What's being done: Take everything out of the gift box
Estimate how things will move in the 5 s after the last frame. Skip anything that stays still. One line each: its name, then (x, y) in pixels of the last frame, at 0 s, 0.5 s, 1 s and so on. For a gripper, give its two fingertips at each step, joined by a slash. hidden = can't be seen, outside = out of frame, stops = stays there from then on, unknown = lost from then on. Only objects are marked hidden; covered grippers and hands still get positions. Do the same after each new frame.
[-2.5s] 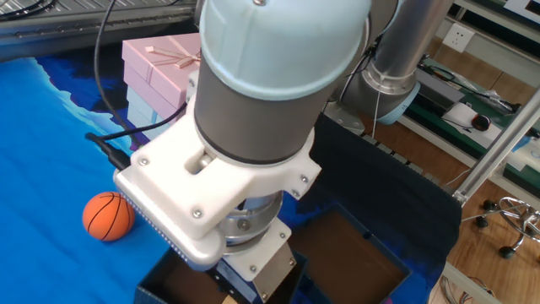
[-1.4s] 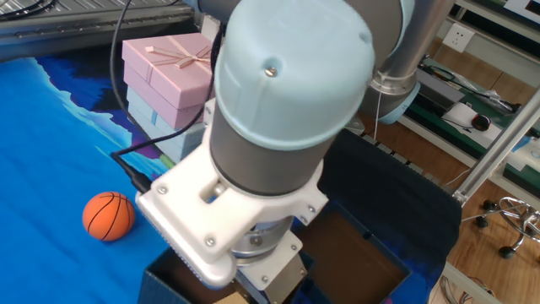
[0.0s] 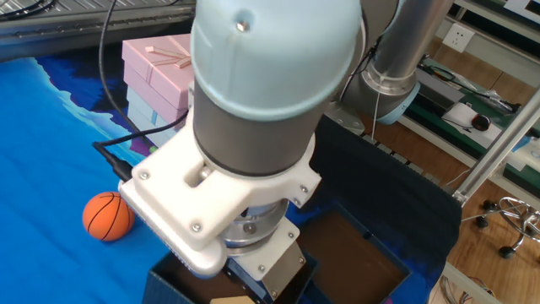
small orange basketball: (109, 216) (109, 216) (109, 216) (109, 216) (109, 216) (109, 216) (109, 216) (109, 216) (99, 219) (71, 235) (33, 258)
small wooden cube: hidden hidden hidden hidden hidden hidden hidden (192, 168) (182, 190) (184, 205) (189, 205)
robot gripper: (208, 265)/(234, 290) (208, 258)/(232, 282) (208, 258)/(228, 278) (208, 259)/(224, 275) (211, 260)/(226, 275) (205, 239)/(222, 253) (191, 203)/(211, 217) (178, 167)/(201, 180) (132, 168)/(164, 184) (92, 180)/(142, 200) (118, 177)/(176, 203)

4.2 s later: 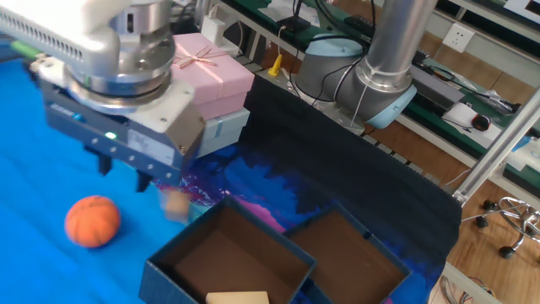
small orange basketball: (93, 221) (56, 244) (18, 268) (3, 285) hidden hidden hidden hidden hidden hidden hidden
small wooden cube: (176, 205) (189, 205) (189, 205) (189, 205) (189, 205) hidden hidden (189, 205) stops
robot gripper: (104, 174)/(141, 191) (84, 183)/(143, 207) (142, 173)/(198, 201) (211, 221)/(251, 242) (227, 241)/(258, 260) (179, 268)/(208, 294) (185, 279)/(212, 302) (201, 282)/(225, 302) (214, 280)/(233, 302) (228, 278)/(241, 302) (236, 284)/(244, 301)

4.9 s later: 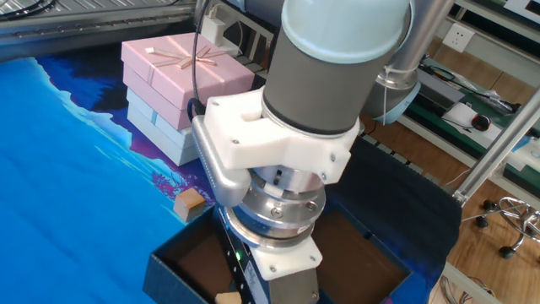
long wooden block: (246, 301) (246, 282) (237, 244) (144, 201) (55, 210) (20, 228) stops
robot gripper: (235, 288)/(244, 302) (237, 269)/(246, 291) (229, 232)/(240, 258) (139, 187)/(152, 211) (41, 166)/(57, 197) (0, 183)/(23, 221) (50, 209)/(82, 246) (134, 233)/(175, 264) (198, 250)/(232, 273) (220, 268)/(241, 286) (205, 285)/(224, 301)

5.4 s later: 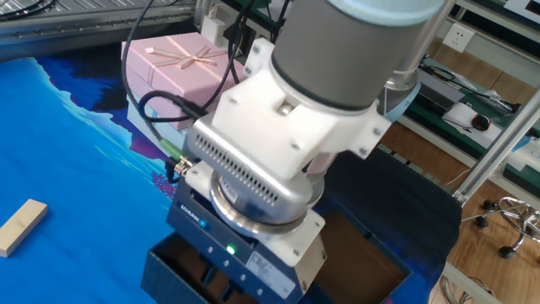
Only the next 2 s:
robot gripper: (203, 285)/(223, 301) (212, 273)/(228, 288) (224, 256)/(232, 263) (208, 243)/(216, 249) (196, 233)/(203, 237)

